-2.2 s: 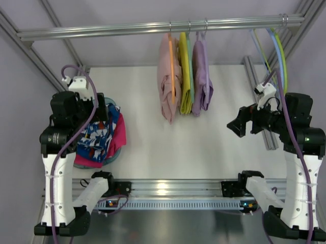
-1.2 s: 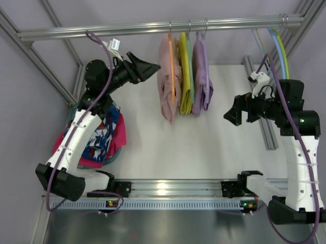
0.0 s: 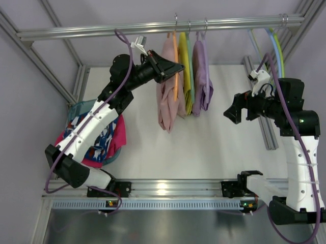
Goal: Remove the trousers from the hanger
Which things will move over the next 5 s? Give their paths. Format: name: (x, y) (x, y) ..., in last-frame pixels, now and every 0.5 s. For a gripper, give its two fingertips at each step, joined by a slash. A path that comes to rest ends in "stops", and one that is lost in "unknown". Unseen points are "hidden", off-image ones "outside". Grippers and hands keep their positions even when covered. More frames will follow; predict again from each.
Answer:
pink trousers: (170, 85) (173, 86) (166, 86) (160, 90) (161, 91) (161, 92) (166, 92) (174, 92) (170, 95) (167, 97) (165, 98)
orange hanger: (176, 63) (176, 60) (167, 70) (162, 78) (159, 77) (161, 76) (164, 81) (166, 83) (166, 86) (161, 88) (161, 88)
robot's left gripper: (183, 66)/(183, 66) (183, 60)/(183, 59) (175, 75)/(175, 75) (169, 97)/(169, 97) (167, 86)/(167, 86) (168, 86)/(168, 86) (170, 98)/(170, 98) (149, 100)/(158, 115) (145, 113)/(157, 131) (155, 105)/(166, 124) (160, 112)/(160, 112)
robot's right gripper: (225, 113)/(241, 107) (225, 113)/(242, 107) (224, 113)/(241, 106) (209, 95)/(221, 90) (176, 90)/(182, 84) (166, 82)/(172, 75) (150, 77)/(153, 76) (154, 91)/(154, 91) (153, 90)/(153, 90) (147, 96)/(147, 96) (147, 98)/(147, 98)

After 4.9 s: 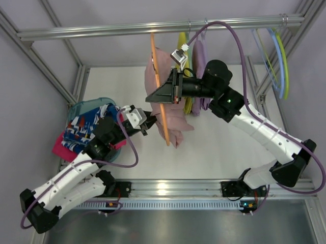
pink trousers: (166, 97) (158, 102) (133, 89) (114, 81) (141, 98) (160, 106) (162, 107) (161, 108) (160, 109) (159, 109) (156, 102)
orange hanger: (159, 89) (172, 85) (170, 90) (169, 92) (167, 87) (159, 87) (155, 87) (154, 88) (154, 89) (155, 89) (170, 83)
robot's left gripper: (162, 113)/(162, 113) (143, 99)/(143, 99) (95, 51)/(95, 51) (52, 32)/(52, 32) (111, 80)/(111, 80) (150, 101)/(150, 101) (154, 107)/(158, 114) (157, 115)/(161, 132) (158, 108)/(166, 127) (161, 111)/(161, 112) (142, 88)/(143, 89)
robot's right gripper: (146, 99)/(146, 99) (159, 93)/(159, 93) (161, 102)/(161, 102) (158, 105)/(158, 105) (155, 99)/(155, 99) (146, 103)/(146, 103) (141, 101)/(141, 101) (140, 99)/(140, 99) (139, 98)/(139, 98) (139, 97)/(139, 97) (157, 89)/(157, 89)

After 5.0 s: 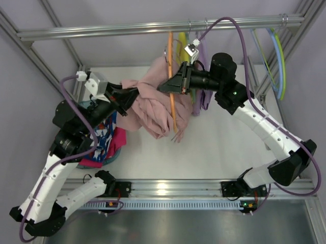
pink trousers: (155, 102) (99, 84) (62, 108) (62, 139) (84, 126) (88, 125) (89, 121) (89, 118) stops
orange hanger: (172, 83) (172, 85) (171, 87) (170, 89) (171, 89) (171, 93) (164, 104) (157, 116) (148, 129) (142, 135) (142, 135)
robot's left gripper: (140, 86)/(140, 86) (80, 43)/(80, 43) (24, 95)/(24, 95) (43, 122)/(43, 122) (94, 100)/(94, 100) (93, 107)/(103, 108) (84, 92)/(104, 99) (112, 102)/(123, 121) (119, 108)/(126, 124) (121, 107)/(125, 117) (122, 108)/(126, 118)
robot's right gripper: (158, 88)/(158, 88) (161, 95)/(161, 95) (159, 103)/(159, 103) (159, 107)/(159, 107) (160, 109)/(160, 109) (164, 112)/(164, 112) (164, 115)/(164, 115) (155, 129)/(155, 129) (143, 145)/(143, 145) (135, 150)/(135, 150) (135, 149)/(135, 149)

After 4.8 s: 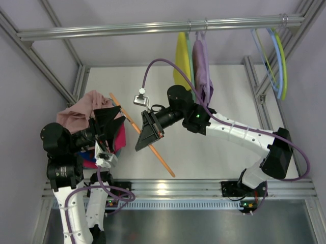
orange hanger: (142, 135) (141, 135) (138, 138) (137, 141) (135, 132) (134, 126) (142, 119) (163, 105) (213, 87) (235, 107) (231, 80)
robot's left gripper: (122, 108)/(126, 117) (123, 109)/(127, 119) (125, 110)/(127, 118) (126, 112)/(126, 113) (123, 102)/(124, 103) (122, 99)/(122, 100) (121, 98)/(122, 101) (110, 77)/(124, 101) (95, 54)/(117, 74) (96, 57)/(117, 74) (97, 67)/(119, 86)
robot's right gripper: (135, 150)/(135, 150) (136, 150)/(136, 150) (136, 151)/(136, 151) (136, 151)/(136, 150) (163, 140)/(164, 127) (160, 145)/(162, 136) (159, 145)/(159, 145) (179, 131)/(179, 131) (221, 130)/(221, 129) (228, 140)/(228, 140) (225, 92)/(225, 92)

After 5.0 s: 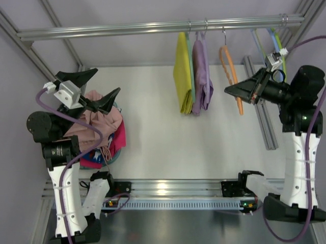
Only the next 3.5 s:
orange hanger: (231, 77) (256, 60) (259, 61) (269, 62) (262, 62) (266, 60) (261, 56) (264, 60)
robot's left gripper: (97, 68)/(119, 87) (98, 71)/(119, 89) (98, 73)/(119, 91) (98, 73)/(120, 91) (99, 74)/(120, 92) (99, 76)/(118, 87) (97, 96)/(116, 100) (89, 111)/(110, 113)
robot's right gripper: (226, 89)/(226, 89) (248, 69)/(248, 69) (256, 62)/(256, 62) (264, 70)/(264, 70) (276, 68)/(271, 81) (285, 65)/(286, 77) (216, 62)/(230, 62) (205, 115)/(220, 102)

